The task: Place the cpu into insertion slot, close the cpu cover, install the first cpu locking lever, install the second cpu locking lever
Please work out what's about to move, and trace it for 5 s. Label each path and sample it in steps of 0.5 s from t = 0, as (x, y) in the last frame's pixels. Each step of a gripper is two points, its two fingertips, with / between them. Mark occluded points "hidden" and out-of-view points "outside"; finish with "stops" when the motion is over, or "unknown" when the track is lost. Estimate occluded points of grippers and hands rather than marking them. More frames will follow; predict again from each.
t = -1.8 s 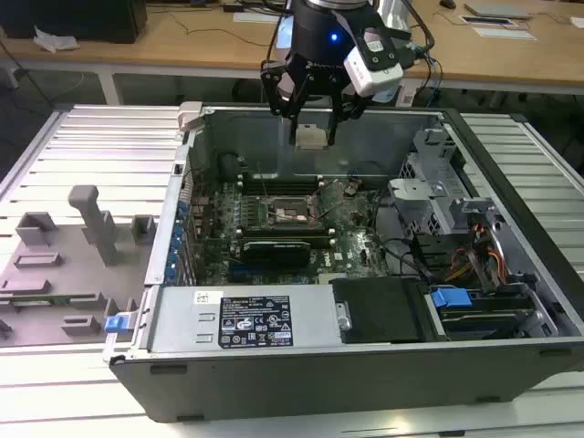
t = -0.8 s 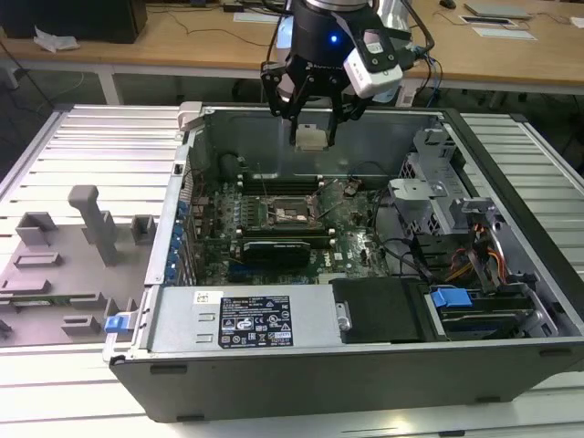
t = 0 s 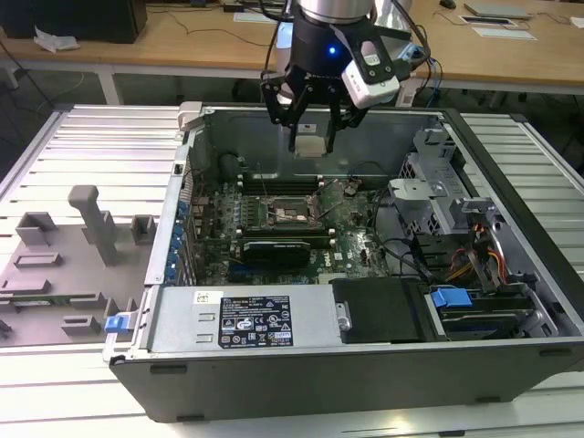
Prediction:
silver CPU chip: (310, 147) (309, 156) (308, 161) (308, 164) (308, 165) (308, 166) (309, 168) (309, 170) (310, 173) stops
gripper: (325, 151)/(294, 150) (324, 157)/(293, 156) (322, 164)/(292, 163) (323, 167)/(293, 164) (324, 169)/(294, 164) (325, 171)/(295, 164) (325, 173)/(297, 165) (326, 177)/(299, 166) (326, 181)/(302, 167) (326, 184)/(304, 168) (325, 186)/(306, 169)

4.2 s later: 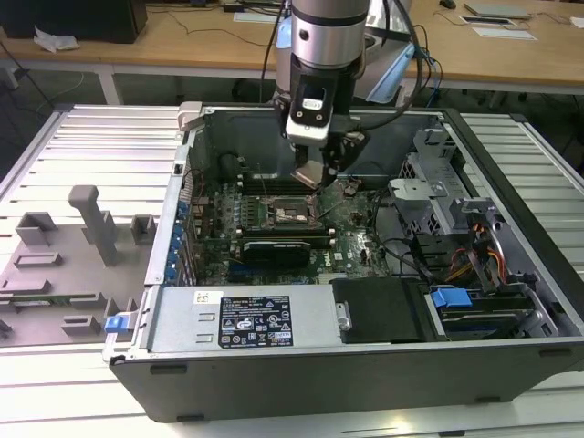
silver CPU chip: (310, 174) (310, 176) (310, 178) (310, 180) (310, 183) (310, 184) (308, 184) (305, 186) (301, 188) (299, 193) (296, 198)
gripper: (326, 183)/(303, 168) (325, 185)/(305, 169) (325, 187)/(307, 170) (324, 190)/(309, 172) (323, 192)/(311, 173) (322, 195)/(313, 175) (317, 196)/(310, 176) (311, 196)/(305, 176) (307, 199)/(302, 180) (302, 205)/(298, 186) (299, 209)/(295, 190)

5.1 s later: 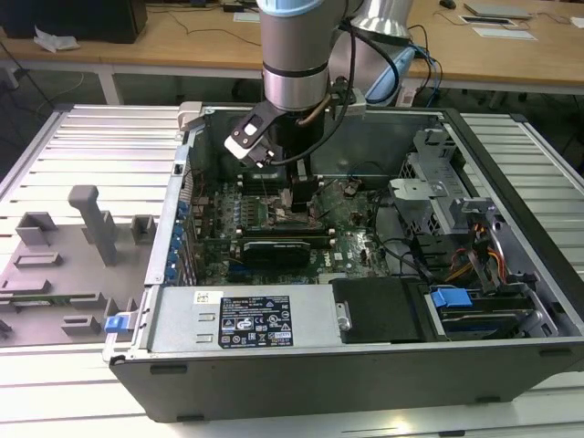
gripper: (298, 210)/(295, 190) (297, 212)/(294, 193) (296, 213)/(293, 194) (295, 215)/(292, 196) (294, 216)/(292, 197) stops

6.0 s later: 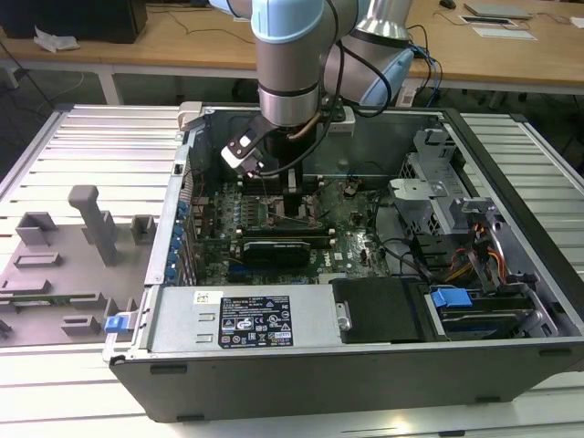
gripper: (292, 216)/(291, 198) (292, 209)/(292, 206) (292, 207)/(292, 207) (291, 210)/(291, 210) (291, 207)/(291, 207) (292, 199)/(292, 199) (296, 199)/(296, 199) (291, 199)/(291, 199) (294, 199)/(294, 199) (295, 191)/(295, 191) (295, 182)/(295, 182)

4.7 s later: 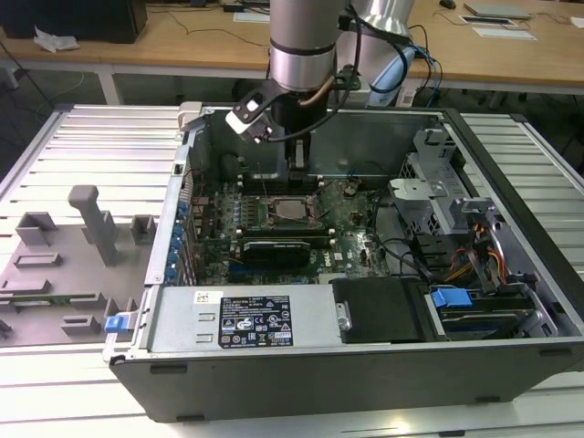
gripper: (295, 187)/(295, 187) (296, 182)/(295, 181) (296, 182)/(295, 181) (295, 182)/(295, 181) (296, 181)/(296, 181) (303, 181)/(303, 181) (333, 181)/(333, 181) (348, 181)/(348, 181) (353, 184)/(352, 184) (354, 188)/(354, 187) (353, 193)/(353, 193)

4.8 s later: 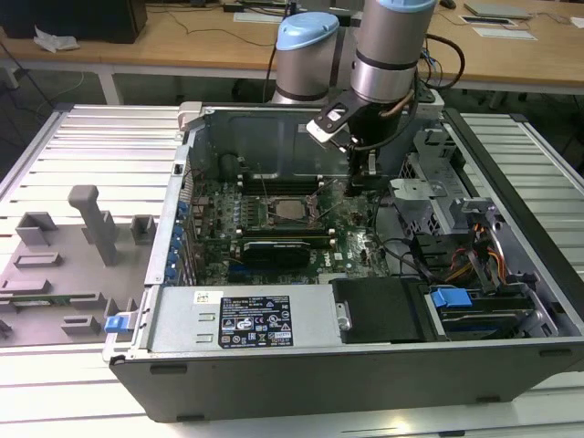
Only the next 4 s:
metal CPU socket cover: (327, 200) (326, 199) (321, 199) (314, 198) (309, 198) (298, 205) (291, 210) stops
gripper: (353, 192)/(353, 192) (345, 193)/(344, 193) (339, 193)/(339, 193) (328, 193)/(328, 193) (321, 193)/(321, 193) (318, 193)/(318, 193) (313, 194)/(313, 193) (301, 196)/(301, 196) (292, 203)/(292, 203)

